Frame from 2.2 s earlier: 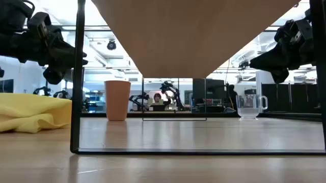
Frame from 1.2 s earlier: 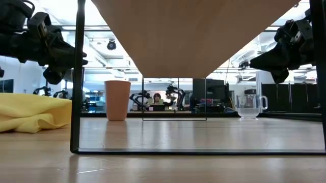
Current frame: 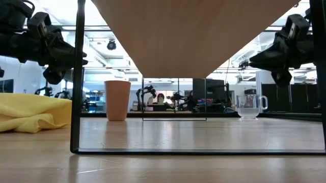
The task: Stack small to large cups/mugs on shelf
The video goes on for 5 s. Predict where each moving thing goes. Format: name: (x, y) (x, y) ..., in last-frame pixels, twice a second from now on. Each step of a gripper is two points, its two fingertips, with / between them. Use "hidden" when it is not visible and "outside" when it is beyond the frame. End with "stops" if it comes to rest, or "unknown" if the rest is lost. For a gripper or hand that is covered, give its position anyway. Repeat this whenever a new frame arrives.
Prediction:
left gripper: (87, 55)/(88, 63) (88, 32)/(89, 41) (83, 0)/(84, 11) outside outside outside outside outside outside outside outside
right gripper: (250, 59)/(249, 65) (247, 53)/(247, 59) outside outside outside outside outside outside outside outside outside

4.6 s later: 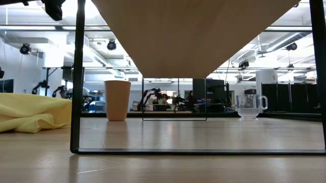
right gripper: outside outside outside outside (254, 53)/(244, 54) (251, 63)/(243, 66) (248, 76)/(243, 78) (253, 75)/(250, 76) (251, 88)/(250, 88) (253, 99)/(251, 98) (250, 98)/(249, 98)

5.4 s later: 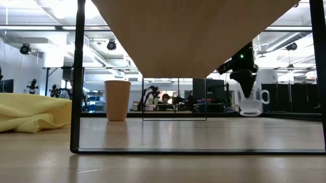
clear plastic mug: (253, 102) (240, 79) (240, 59) hidden hidden hidden hidden hidden hidden hidden hidden
right gripper: (248, 98)/(247, 98) (237, 76)/(235, 76) (235, 54)/(233, 54) outside outside outside outside outside outside outside outside

